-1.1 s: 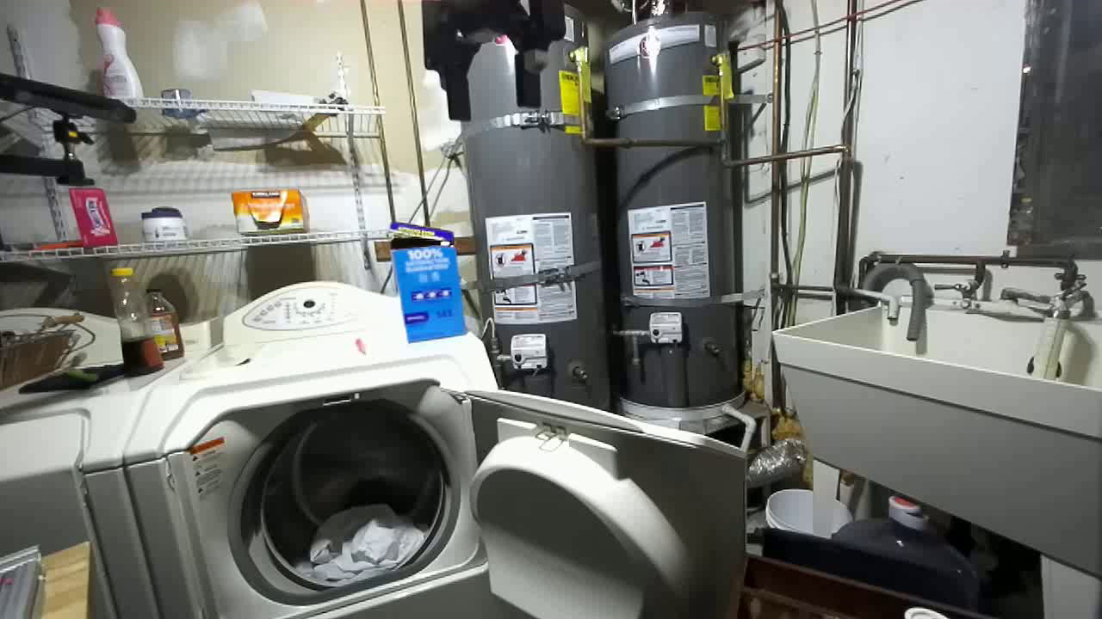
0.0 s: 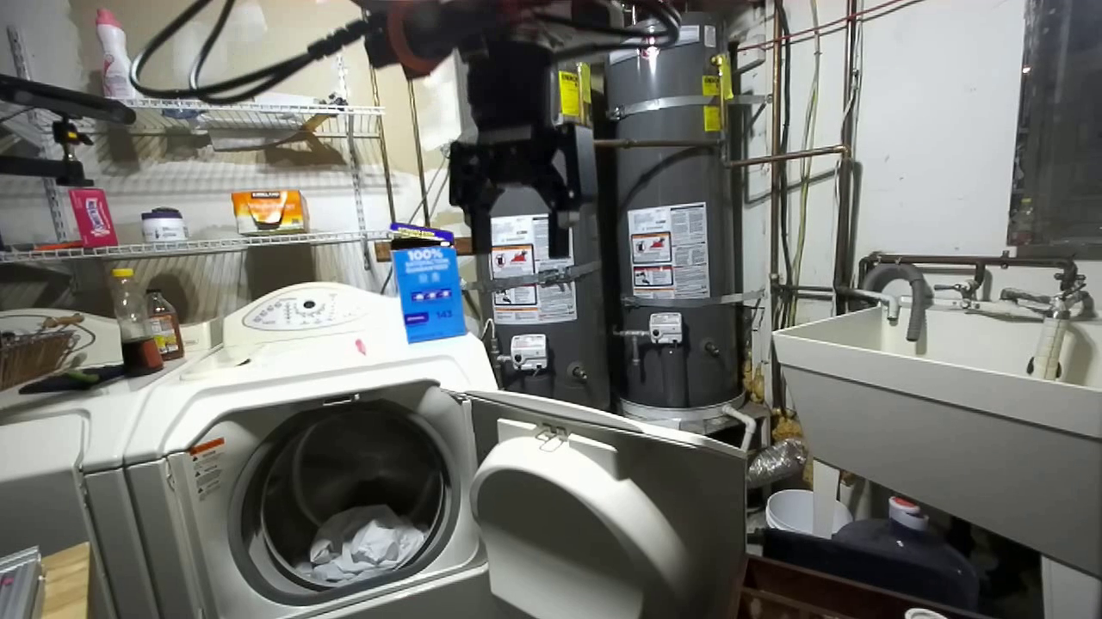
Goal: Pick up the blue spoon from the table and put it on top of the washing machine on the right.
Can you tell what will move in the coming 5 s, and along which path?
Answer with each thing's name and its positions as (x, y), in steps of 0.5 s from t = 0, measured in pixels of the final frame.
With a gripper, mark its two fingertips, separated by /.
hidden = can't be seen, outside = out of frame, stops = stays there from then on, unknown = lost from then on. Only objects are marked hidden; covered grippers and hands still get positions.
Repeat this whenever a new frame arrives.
gripper: (560, 256)/(489, 254) (598, 352)/(522, 344) (640, 376)/(559, 381) (702, 515)/(606, 512) (710, 498)/(615, 498) (768, 582)/(668, 575) outside outside outside outside outside

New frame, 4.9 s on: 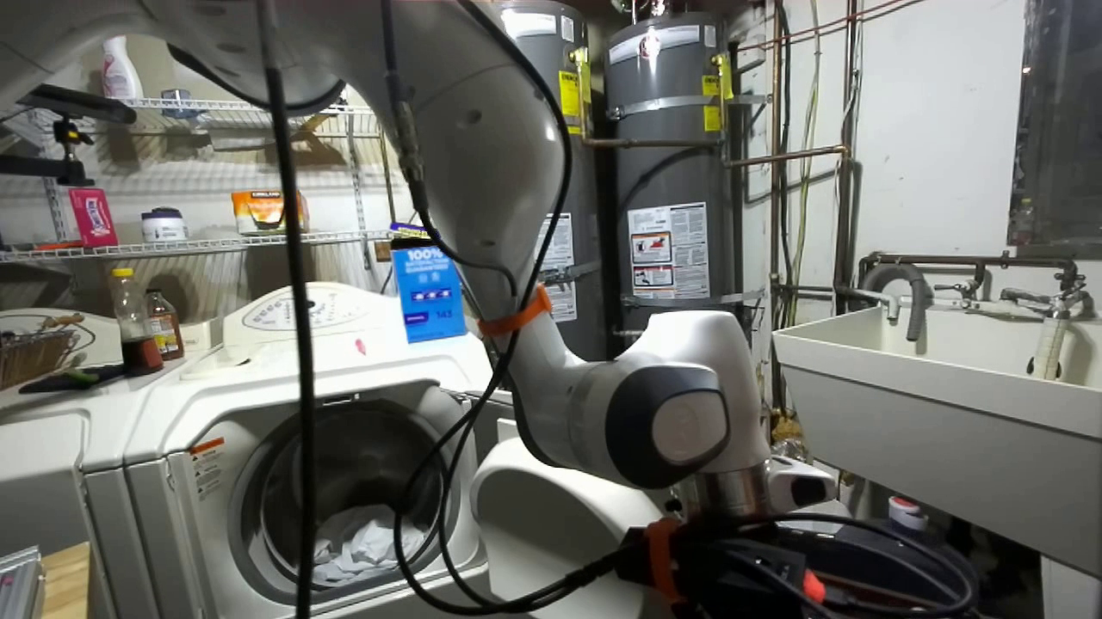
blue spoon: hidden hidden hidden hidden hidden hidden hidden (844, 595) (776, 445) (643, 345) (572, 306)
gripper: outside outside outside outside outside outside outside outside (799, 496)/(796, 496) (662, 344)/(660, 345) (598, 334)/(597, 335)

